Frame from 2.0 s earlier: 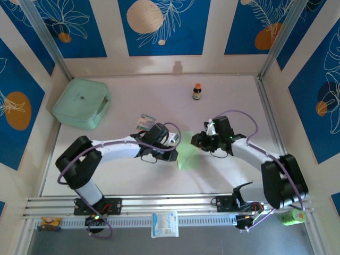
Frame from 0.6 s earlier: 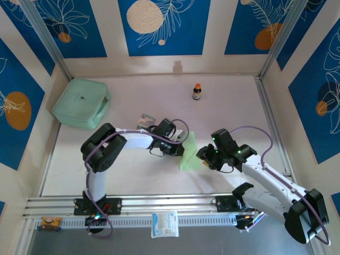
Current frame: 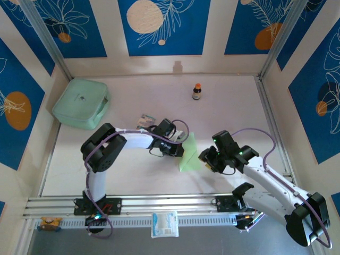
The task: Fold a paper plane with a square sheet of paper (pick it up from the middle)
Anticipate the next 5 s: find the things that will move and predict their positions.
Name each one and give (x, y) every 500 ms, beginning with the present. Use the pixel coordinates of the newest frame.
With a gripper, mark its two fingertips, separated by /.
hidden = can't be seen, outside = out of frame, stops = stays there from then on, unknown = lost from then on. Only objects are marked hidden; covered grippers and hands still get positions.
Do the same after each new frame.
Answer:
robot's left gripper: (182, 155)/(183, 155) (182, 156)/(183, 156) (182, 156)/(182, 156) (182, 156)/(182, 156) (182, 156)/(183, 156) (182, 156)/(182, 156) (182, 156)/(182, 156) (182, 156)/(182, 156) (181, 156)/(182, 156) (179, 154)/(181, 154) (170, 142)/(173, 142)
robot's right gripper: (202, 159)/(207, 164) (199, 159)/(204, 164) (195, 162)/(201, 168) (192, 161)/(198, 166) (189, 155)/(196, 160) (191, 161)/(198, 166) (186, 153)/(193, 158) (188, 147)/(194, 152) (190, 147)/(193, 150) (192, 149)/(192, 149) (195, 137)/(196, 137)

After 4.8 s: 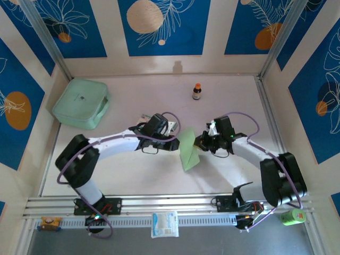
light green paper sheet: (188, 149) (199, 146) (206, 144) (199, 146) (193, 147) (192, 141) (201, 141) (183, 143) (182, 142) (182, 143) (182, 146)
robot's left gripper: (175, 146)/(178, 146) (154, 135)/(163, 137) (130, 131)/(149, 134) (114, 137)/(134, 139) (116, 137)/(136, 140) (117, 137)/(136, 139) (114, 137)/(134, 139) (111, 137)/(132, 138) (135, 142)/(150, 144) (154, 145)/(164, 143) (166, 149)/(172, 146)
robot's right gripper: (194, 144)/(194, 144) (201, 134)/(201, 134) (207, 135)/(208, 135) (199, 138)/(199, 138) (187, 140)/(188, 139) (200, 130)/(200, 130) (198, 134)/(199, 134) (173, 137)/(178, 136) (188, 140)/(191, 141) (187, 145)/(188, 146) (187, 149)/(188, 149)

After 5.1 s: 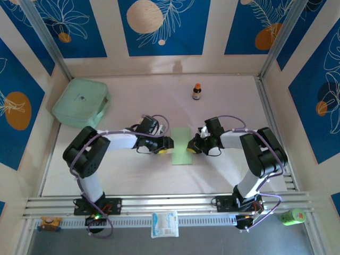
light green paper sheet: (182, 146) (182, 146) (182, 146) (181, 146) (179, 146) (178, 146) (178, 146) (178, 146) (178, 146) (177, 147) (174, 151)
robot's left gripper: (167, 150)/(174, 148) (171, 151)/(177, 149) (174, 150)/(179, 148) (174, 149)/(174, 149) (172, 149)/(172, 149) (173, 148)/(173, 148) (173, 148)/(173, 148) (173, 148)/(173, 148) (172, 149)/(173, 149) (165, 150)/(171, 147) (159, 141)/(162, 139)
robot's right gripper: (187, 149)/(188, 149) (187, 149)/(188, 149) (188, 149)/(188, 149) (187, 149)/(188, 150) (178, 149)/(188, 148) (169, 165)/(176, 155) (173, 161)/(179, 154) (174, 159)/(177, 154) (175, 158)/(176, 156) (176, 159)/(177, 159) (170, 158)/(170, 158)

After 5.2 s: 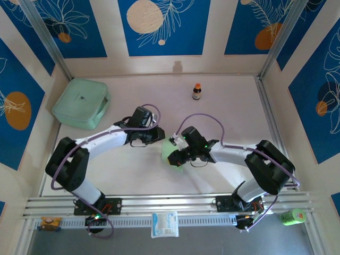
robot's left gripper: (161, 138)/(164, 137) (170, 139)/(171, 138) (169, 144)/(171, 144) (170, 144)/(171, 144) (170, 144)/(171, 144) (170, 144)/(171, 144) (170, 144)/(171, 144) (170, 144)/(171, 144) (170, 144)/(171, 144) (164, 135)/(169, 134) (165, 149)/(166, 149)
robot's right gripper: (168, 161)/(169, 161) (171, 164)/(171, 164) (174, 160)/(174, 160) (176, 158)/(176, 158) (177, 158)/(177, 158) (178, 158)/(178, 158) (177, 158)/(178, 158) (178, 159)/(178, 159) (178, 159)/(178, 159) (177, 158)/(177, 158) (178, 156)/(178, 156)

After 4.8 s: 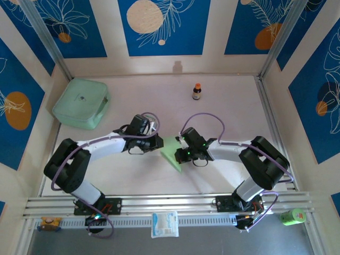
robot's left gripper: (162, 146)/(164, 146) (170, 151)/(170, 151) (170, 155)/(171, 154) (169, 156)/(170, 156) (168, 158)/(169, 157) (168, 158)/(169, 158) (168, 158)/(169, 158) (168, 158)/(169, 157) (168, 158)/(169, 157) (173, 153)/(175, 153) (172, 157)/(173, 157)
robot's right gripper: (178, 157)/(178, 157) (178, 156)/(178, 156) (178, 156)/(178, 156) (178, 156)/(178, 156) (178, 156)/(179, 156) (176, 154)/(181, 153) (169, 162)/(170, 162) (172, 165)/(174, 164) stops

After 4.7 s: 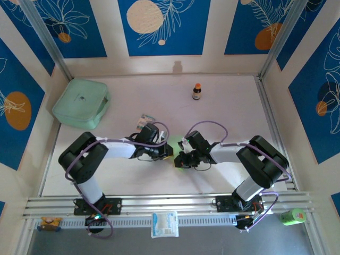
robot's left gripper: (173, 155)/(174, 155) (172, 157)/(172, 157) (172, 157)/(172, 157) (172, 157)/(172, 157) (172, 157)/(172, 157) (172, 157)/(172, 157) (172, 157)/(172, 157) (172, 157)/(173, 156) (172, 158)/(172, 158) (167, 153)/(168, 153) (162, 149)/(163, 148)
robot's right gripper: (175, 165)/(175, 165) (176, 165)/(176, 165) (181, 169)/(182, 169) (173, 164)/(173, 164) (178, 170)/(179, 170) (183, 169)/(184, 169) (177, 163)/(177, 163) stops

